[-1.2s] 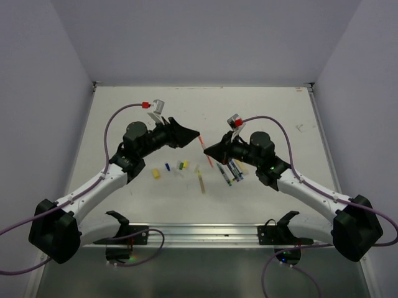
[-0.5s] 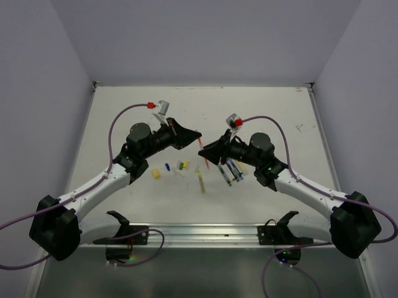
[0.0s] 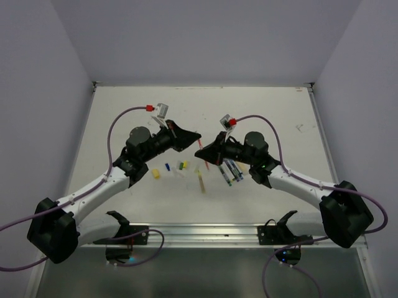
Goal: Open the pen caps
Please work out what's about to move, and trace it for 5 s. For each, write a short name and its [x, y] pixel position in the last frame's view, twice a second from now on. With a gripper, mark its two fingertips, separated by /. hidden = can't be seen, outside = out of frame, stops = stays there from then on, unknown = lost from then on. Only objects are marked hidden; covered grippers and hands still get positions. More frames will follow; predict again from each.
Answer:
orange pen: [203, 154] [209, 157] [211, 171] [205, 181] [203, 183] [209, 178] [210, 179] stops
translucent pinkish pen cap: [197, 135] [202, 138] [184, 117] hidden hidden hidden hidden hidden hidden [199, 170] [199, 170]
thin yellow pen: [201, 181] [201, 181] [201, 181] hidden hidden hidden hidden hidden [216, 176] stops
robot's left gripper: [199, 134]/[199, 134] [202, 134]/[202, 134] [178, 108]/[178, 108] [178, 118]/[178, 118] [171, 145]/[171, 145] [184, 157]/[184, 157] [198, 167]/[199, 167] [199, 170]/[202, 170] [194, 165]/[203, 166] [159, 123]/[183, 122] [90, 127]/[117, 120]
robot's right gripper: [196, 153]/[196, 152] [204, 154]/[205, 153] [206, 183]/[206, 182] [199, 177]/[200, 176] [197, 186]/[199, 185] [206, 180]/[207, 180] [212, 177]/[217, 177] [214, 176]/[221, 175] [219, 162]/[234, 159] [256, 139]/[282, 137] [303, 143]/[333, 147]

